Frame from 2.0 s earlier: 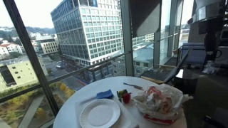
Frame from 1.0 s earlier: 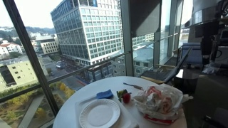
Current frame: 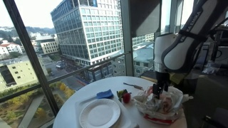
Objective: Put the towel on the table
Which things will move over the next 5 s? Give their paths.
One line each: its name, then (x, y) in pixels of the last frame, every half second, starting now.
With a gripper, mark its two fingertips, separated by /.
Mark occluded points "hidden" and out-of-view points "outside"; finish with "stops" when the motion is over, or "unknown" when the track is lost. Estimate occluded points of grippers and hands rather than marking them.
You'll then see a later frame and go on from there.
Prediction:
white towel: (154, 102) (154, 102) (154, 102) (155, 103) (156, 100) (163, 98) (177, 98) (183, 107) (165, 119) (148, 122) (140, 122)
gripper: (165, 91)/(158, 98) (159, 95)/(150, 101) (156, 99)/(149, 102) (157, 100)/(155, 101) (159, 96)/(158, 96) (158, 78)/(156, 79) (168, 70)/(167, 70) (186, 91)/(185, 92) (162, 115)/(162, 117) (146, 116)/(146, 119) (136, 114)/(137, 116)

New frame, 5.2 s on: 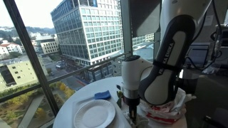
white towel: (137, 122) (129, 117) (128, 114) stops
pink cloth: (161, 101) (161, 101) (161, 101) (161, 101) (162, 101) (162, 102) (161, 102) (161, 103) (163, 103) (167, 103) (168, 100)
white and red plastic bag: (163, 104) (163, 104) (163, 104) (163, 104) (164, 105) (164, 106) (164, 107) (164, 107) (166, 106) (170, 107) (171, 104)
white plastic tray: (99, 116) (94, 117) stops
white paper plate: (95, 115) (89, 116) stops
gripper: (133, 118)/(133, 120) (126, 109)/(126, 111) (128, 97)/(129, 104) (150, 86)/(149, 96) (165, 87)/(160, 95) (166, 94)/(158, 101) (165, 97)/(156, 103) (160, 97)/(152, 103) (166, 97)/(158, 104) (169, 101)/(165, 104) (170, 94)/(169, 95)

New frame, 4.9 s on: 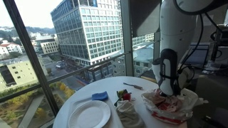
pink cloth: (168, 101) (168, 95) (164, 89) (157, 84) (149, 78) (144, 73) (154, 88) (167, 108) (156, 112) (147, 110) (145, 112)
white and red plastic bag: (171, 105) (170, 100) (169, 100) (167, 99) (166, 98) (166, 98) stops
gripper: (170, 96)/(169, 97) (168, 83)/(167, 84) (164, 71)/(163, 71) (155, 64)/(154, 65) (147, 59)/(146, 59) (145, 51)/(145, 52) (159, 60)/(159, 60) (168, 92)/(169, 93) (156, 101)/(156, 103) (148, 89)/(148, 91) (147, 87)/(146, 94)

